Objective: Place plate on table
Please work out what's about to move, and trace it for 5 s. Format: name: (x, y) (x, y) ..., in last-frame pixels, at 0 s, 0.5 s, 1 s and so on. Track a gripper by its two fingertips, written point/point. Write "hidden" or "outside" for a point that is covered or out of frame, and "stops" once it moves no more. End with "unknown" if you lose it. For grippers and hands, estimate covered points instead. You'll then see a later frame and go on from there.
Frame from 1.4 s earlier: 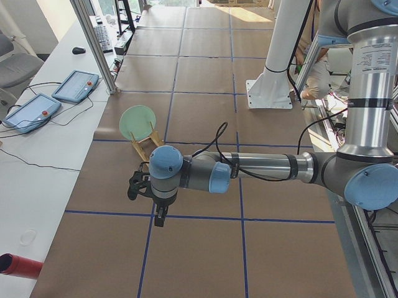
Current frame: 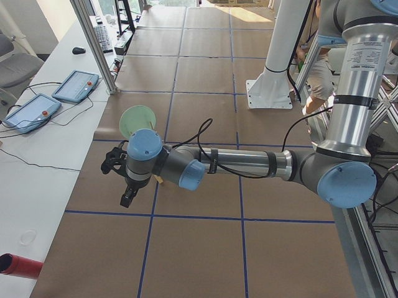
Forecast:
light green plate: (137, 123) (137, 123) (137, 123) (137, 123) (137, 124) (138, 110) (140, 94) (144, 81) (169, 94) (193, 106) (201, 114)
black robot gripper: (124, 207)/(127, 202) (127, 170)/(129, 165) (129, 133)/(131, 128) (131, 122)/(133, 118) (133, 119)/(135, 115) (133, 102)/(135, 99) (132, 84)/(134, 81) (134, 69)/(136, 66) (160, 83)/(161, 81) (186, 98)/(186, 95) (194, 105)/(195, 102)

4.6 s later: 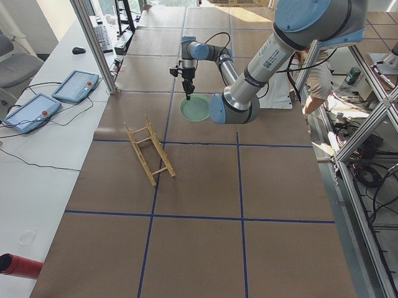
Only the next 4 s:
light green plate: (196, 107) (202, 115) (203, 116) stops
black robot gripper: (188, 100)/(188, 97) (195, 106)/(196, 102) (176, 120)/(175, 116) (154, 135)/(151, 131) (136, 152)/(132, 148) (144, 181)/(143, 177) (153, 209)/(154, 206) (158, 226)/(160, 222) (155, 223)/(158, 220)

